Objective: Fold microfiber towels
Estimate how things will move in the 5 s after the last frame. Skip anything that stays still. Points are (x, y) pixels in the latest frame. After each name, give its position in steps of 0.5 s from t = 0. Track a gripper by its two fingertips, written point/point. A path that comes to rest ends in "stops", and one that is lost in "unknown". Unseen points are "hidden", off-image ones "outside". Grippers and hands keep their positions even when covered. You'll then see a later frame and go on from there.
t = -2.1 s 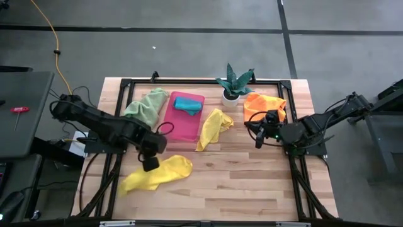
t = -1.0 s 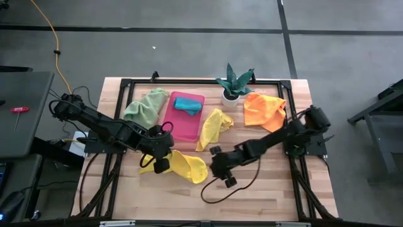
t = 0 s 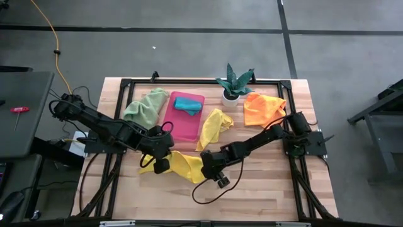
yellow microfiber towel: (178, 166) (179, 164) (192, 154) (206, 144) (217, 141) (213, 138) (203, 162) (202, 174) (202, 187) (204, 182) (205, 180)
robot's left gripper: (171, 153)/(171, 153) (173, 149)/(173, 149) (179, 134)/(179, 134) (166, 136)/(166, 136) (160, 129)/(160, 129) (159, 125)/(159, 125) (155, 168)/(155, 168) (156, 207)/(156, 207) (159, 204)/(159, 204) (162, 179)/(162, 179) (167, 170)/(167, 170)
robot's right gripper: (209, 180)/(206, 174) (211, 174)/(211, 174) (237, 147)/(237, 147) (253, 128)/(253, 128) (255, 130)/(255, 130) (256, 138)/(256, 138) (251, 178)/(251, 178) (244, 211)/(244, 211) (246, 207)/(246, 207) (242, 179)/(242, 179) (244, 170)/(244, 170)

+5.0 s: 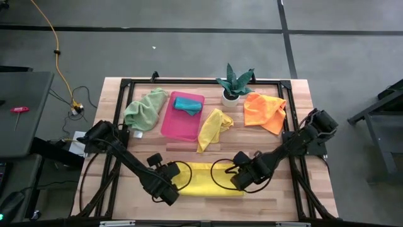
yellow microfiber towel: (205, 180) (204, 179) (204, 178) (204, 178) (203, 178) (203, 178) (203, 178) (203, 178) (225, 172) stops
robot's left gripper: (167, 170)/(167, 170) (165, 164)/(165, 164) (166, 163)/(167, 164) (159, 155)/(162, 160) (170, 170)/(171, 175) (172, 172)/(175, 175) (171, 170)/(174, 173) (171, 170)/(174, 173) (171, 170)/(174, 173) (172, 168)/(175, 171) (173, 167)/(175, 170)
robot's right gripper: (244, 170)/(244, 170) (244, 169)/(244, 169) (243, 169)/(244, 169) (245, 166)/(250, 161) (258, 177)/(263, 173) (244, 182)/(249, 181) (237, 182)/(243, 181) (239, 179)/(240, 179) (263, 168)/(263, 168) (259, 172)/(259, 172) (231, 174)/(231, 174)

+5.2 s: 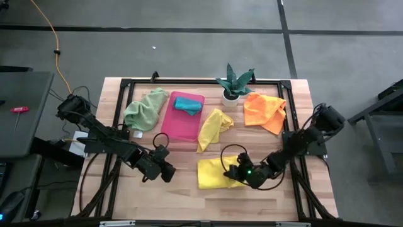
yellow microfiber towel: (222, 172) (219, 173) (217, 173) (217, 174) (217, 175) (217, 175) (217, 175) (216, 175) (225, 174) (249, 170) (247, 169)
robot's right gripper: (225, 175)/(225, 175) (214, 173)/(214, 173) (213, 176)/(213, 176) (210, 174)/(213, 174) (205, 175)/(209, 176) (213, 167)/(217, 166) (241, 176)/(248, 174) (230, 174)/(236, 173) (230, 176)/(233, 175) (263, 165)/(263, 165) (252, 170)/(252, 170)

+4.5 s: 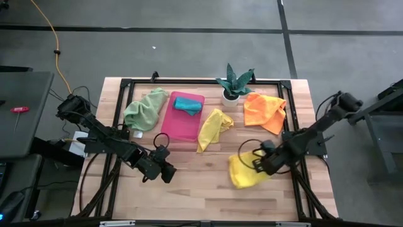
yellow microfiber towel: (249, 170) (247, 169) (241, 170) (243, 168) (243, 167) (240, 169) stops
robot's left gripper: (173, 167)/(176, 170) (174, 167)/(176, 170) (176, 166)/(178, 169) (192, 173)/(194, 176) (222, 173)/(222, 174) (228, 176)/(228, 176) stops
robot's right gripper: (263, 165)/(263, 165) (252, 170)/(252, 170) (243, 176)/(243, 176) (259, 164)/(259, 164) (248, 161)/(248, 161) (244, 164)/(244, 164) (237, 169)/(237, 169) (232, 171)/(235, 170) (234, 174)/(239, 171) (246, 165)/(247, 165) (239, 176)/(239, 176)

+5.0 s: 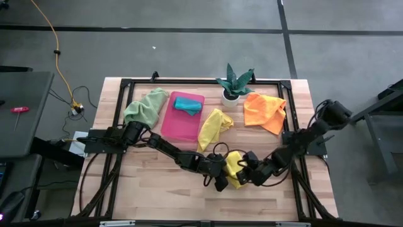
yellow microfiber towel: (237, 169) (236, 172) (237, 172) (237, 172) (233, 172) (227, 173) stops
robot's left gripper: (228, 174)/(228, 174) (225, 173)/(225, 173) (218, 166)/(218, 166) (223, 174)/(223, 174) (226, 183)/(226, 183) (223, 182)/(223, 182) (211, 173)/(211, 173) (216, 170)/(216, 171) (213, 168)/(217, 175) (214, 164)/(221, 172) (215, 168)/(223, 174)
robot's right gripper: (239, 176)/(239, 176) (236, 181)/(236, 181) (236, 176)/(236, 176) (251, 164)/(251, 164) (250, 169)/(250, 169) (238, 175)/(238, 175) (240, 173)/(240, 173) (254, 168)/(254, 168) stops

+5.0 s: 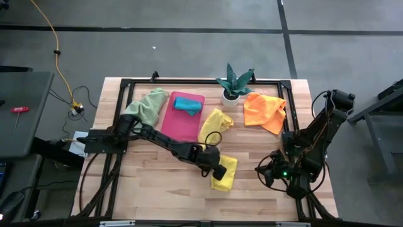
yellow microfiber towel: (224, 173) (224, 173) (222, 175) (218, 156) (199, 104) (184, 109) (185, 111) (182, 114) (183, 114) (183, 115) (184, 118)
robot's left gripper: (215, 168)/(223, 174) (214, 172)/(220, 176) (218, 176)/(218, 176) (216, 157)/(216, 157) (196, 107)/(196, 107) (180, 109)/(180, 109) (184, 111)/(184, 111) (180, 113)/(180, 113) (180, 114)/(182, 113) (181, 119)/(185, 115) (183, 124)/(187, 120)

